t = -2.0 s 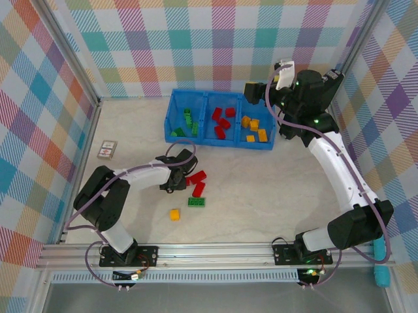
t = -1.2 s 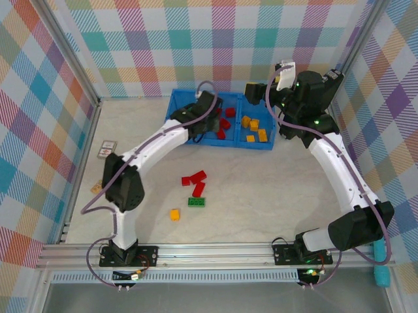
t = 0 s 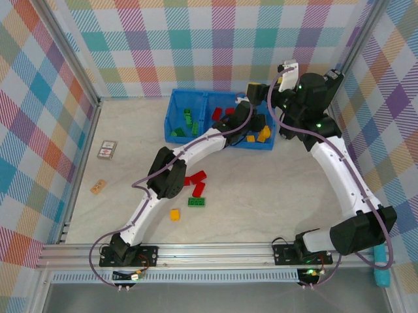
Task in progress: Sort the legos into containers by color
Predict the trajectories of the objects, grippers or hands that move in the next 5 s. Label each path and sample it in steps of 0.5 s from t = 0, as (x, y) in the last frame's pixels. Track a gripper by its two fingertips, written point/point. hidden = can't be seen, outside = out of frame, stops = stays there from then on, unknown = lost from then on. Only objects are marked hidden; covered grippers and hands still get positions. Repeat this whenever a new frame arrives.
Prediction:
robot's left gripper: (252, 119)/(262, 118) (190, 140)/(202, 140) (157, 198)/(171, 197) (163, 211)/(178, 210) (168, 214)/(181, 212) (172, 214)/(179, 213) (205, 166)/(213, 166) (250, 139)/(257, 141) (248, 124)/(259, 125) (231, 123)/(245, 129) (188, 157)/(201, 167)

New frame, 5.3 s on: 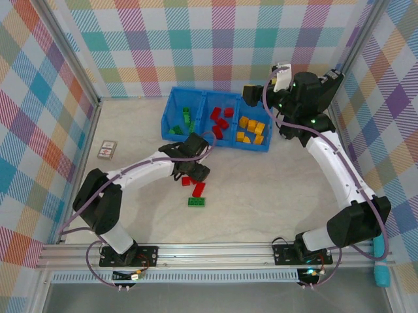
long red lego brick: (198, 177) (198, 177) (198, 178) hidden hidden (225, 118) (225, 118) (225, 118) (225, 118) (225, 118) hidden
robot's left gripper: (189, 163)/(202, 173) (193, 169)/(206, 178) (197, 174)/(203, 178) (212, 141)/(218, 145) (220, 117)/(227, 120) (205, 125)/(218, 130) (189, 161)/(203, 167) (194, 182)/(209, 189) (199, 188)/(207, 192) (205, 163)/(212, 166) (218, 118)/(225, 119)

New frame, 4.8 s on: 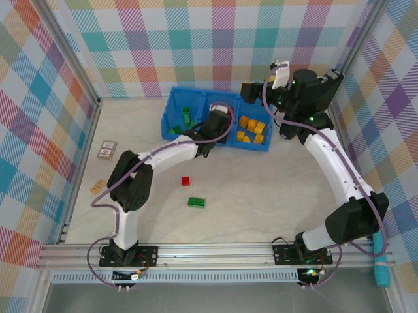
robot's left gripper: (215, 126)/(222, 128) (218, 115)/(225, 117) (210, 118)/(222, 120) (172, 140)/(186, 140) (168, 177)/(184, 175) (176, 184)/(192, 182) (179, 182)/(190, 182) (181, 179)/(188, 179) (199, 126)/(205, 127) (209, 108)/(215, 108) (214, 113)/(219, 113)
robot's right gripper: (243, 84)/(264, 79) (244, 84)/(265, 79) (244, 84)/(265, 79) (243, 84)/(263, 79) (238, 85)/(256, 81) (236, 88)/(254, 82) (236, 89)/(254, 82) (236, 89)/(254, 83) (236, 89)/(255, 82) (238, 88)/(257, 80) (240, 87)/(260, 78)

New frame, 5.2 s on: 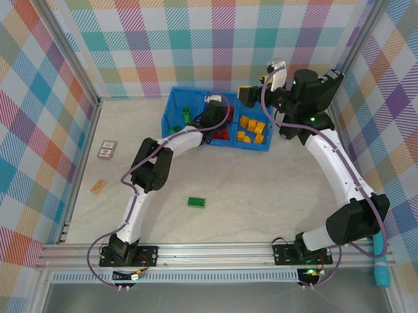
long green lego brick: (197, 202) (197, 202) (197, 202) hidden hidden hidden hidden hidden hidden hidden (178, 122)
robot's left gripper: (214, 114)/(220, 114) (212, 116)/(221, 117) (181, 117)/(202, 120) (170, 160)/(195, 164) (184, 189)/(208, 193) (183, 201)/(205, 204) (189, 201)/(204, 202) (175, 144)/(191, 144) (175, 107)/(189, 105) (173, 108)/(189, 105) (158, 99)/(179, 97)
robot's right gripper: (240, 88)/(260, 79) (240, 89)/(260, 81) (240, 89)/(260, 81) (237, 90)/(256, 82) (236, 91)/(255, 83) (236, 91)/(255, 83) (236, 91)/(255, 83) (237, 89)/(256, 81) (245, 99)/(266, 87) (256, 141)/(278, 132) (262, 151)/(285, 146)

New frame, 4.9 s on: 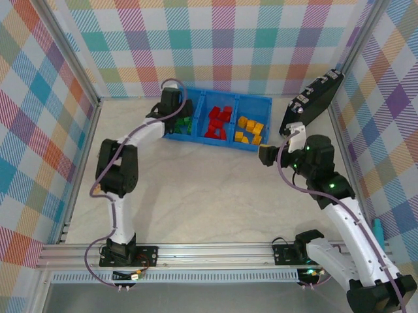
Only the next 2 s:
robot's left gripper: (167, 106)/(186, 103) (118, 138)/(143, 134) (122, 165)/(144, 159) (132, 153)/(153, 151) (132, 153)/(153, 151)
robot's right gripper: (262, 146)/(285, 140) (261, 169)/(283, 166) (268, 161)/(291, 157) (266, 160)/(288, 156) (275, 150)/(296, 149)

